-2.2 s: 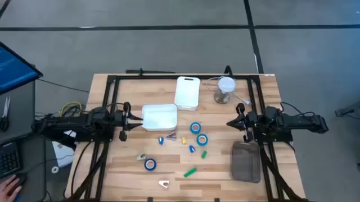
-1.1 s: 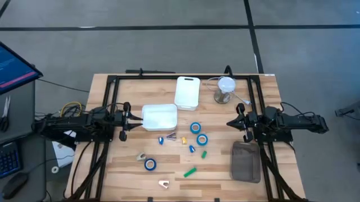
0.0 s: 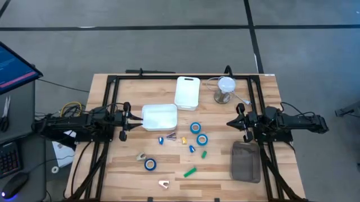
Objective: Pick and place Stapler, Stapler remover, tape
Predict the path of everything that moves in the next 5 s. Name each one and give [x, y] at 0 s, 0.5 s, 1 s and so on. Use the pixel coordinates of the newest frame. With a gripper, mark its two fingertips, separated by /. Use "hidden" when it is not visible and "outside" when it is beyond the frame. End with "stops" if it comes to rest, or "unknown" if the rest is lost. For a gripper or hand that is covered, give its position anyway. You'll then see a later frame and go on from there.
robot's right gripper: [227, 124]/[227, 124] [227, 124]/[227, 124] [227, 123]/[227, 123] [227, 123]/[227, 123] [227, 123]/[227, 123] [227, 123]/[227, 123] [228, 122]/[228, 122] [227, 114]/[227, 114] [224, 109]/[224, 109] [210, 110]/[210, 110] [204, 118]/[205, 118]

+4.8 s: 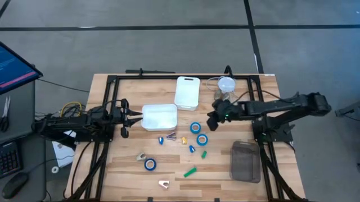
light blue tape roll: [195, 128] [195, 128] [195, 128] [198, 124] [201, 119] [204, 114] [213, 125] [223, 137] hidden hidden hidden
robot's right gripper: [207, 115]/[207, 115] [200, 122]/[202, 120] [198, 127]/[202, 123] [197, 127]/[199, 124] [197, 121]/[198, 121] [205, 110]/[206, 109] [210, 112]/[210, 111] [226, 138]/[226, 137] [244, 150]/[245, 150] [250, 155]/[251, 155] [247, 156]/[248, 156]

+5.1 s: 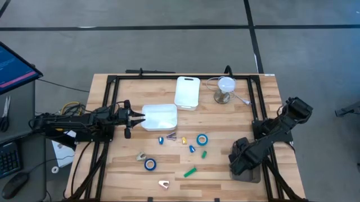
robot's right gripper: [246, 156]/[249, 156] [243, 155]/[247, 152] [217, 152]/[218, 149] [202, 142]/[201, 138] [197, 136]/[196, 132] [204, 139]/[202, 137] [204, 142]/[204, 139] [205, 144]/[203, 142] [208, 142]/[205, 139] [209, 151]/[204, 146] [207, 154]/[202, 150]

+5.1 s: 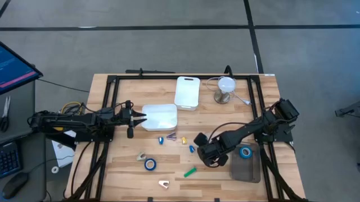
robot's right gripper: [207, 154]/[202, 150] [206, 156]/[201, 151] [206, 155]/[201, 151] [203, 154]/[202, 153] [191, 135]/[190, 134] [182, 99]/[182, 97] [182, 84]/[182, 82] [184, 91]/[184, 90] [186, 95]/[186, 93] stops

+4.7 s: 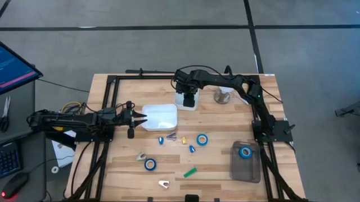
robot's left gripper: [147, 116]/[147, 120] [147, 116]/[147, 120] [147, 116]/[147, 120] [147, 116]/[147, 120] [147, 116]/[148, 120] [147, 116]/[148, 119] [144, 123]/[144, 123] [139, 141]/[139, 141] [138, 149]/[138, 149] [139, 148]/[139, 148] [142, 140]/[142, 140]
robot's right gripper: [187, 97]/[187, 92] [186, 95]/[187, 90] [189, 99]/[189, 98] [201, 111]/[201, 110] [205, 118]/[205, 118] [207, 122]/[207, 122] stops

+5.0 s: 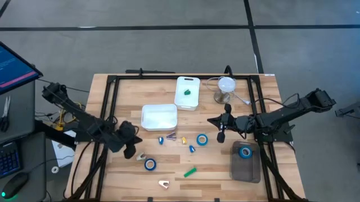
gray staple remover: [141, 157] hidden hidden hidden hidden hidden hidden hidden [156, 117] [159, 119] [159, 120]
robot's left gripper: [142, 140]/[142, 140] [137, 147]/[137, 147] [140, 148]/[141, 150] [136, 147]/[139, 153] [139, 150]/[142, 155] [141, 151]/[142, 154] [148, 148]/[148, 149] [154, 117]/[154, 117] [155, 114]/[156, 115] stops

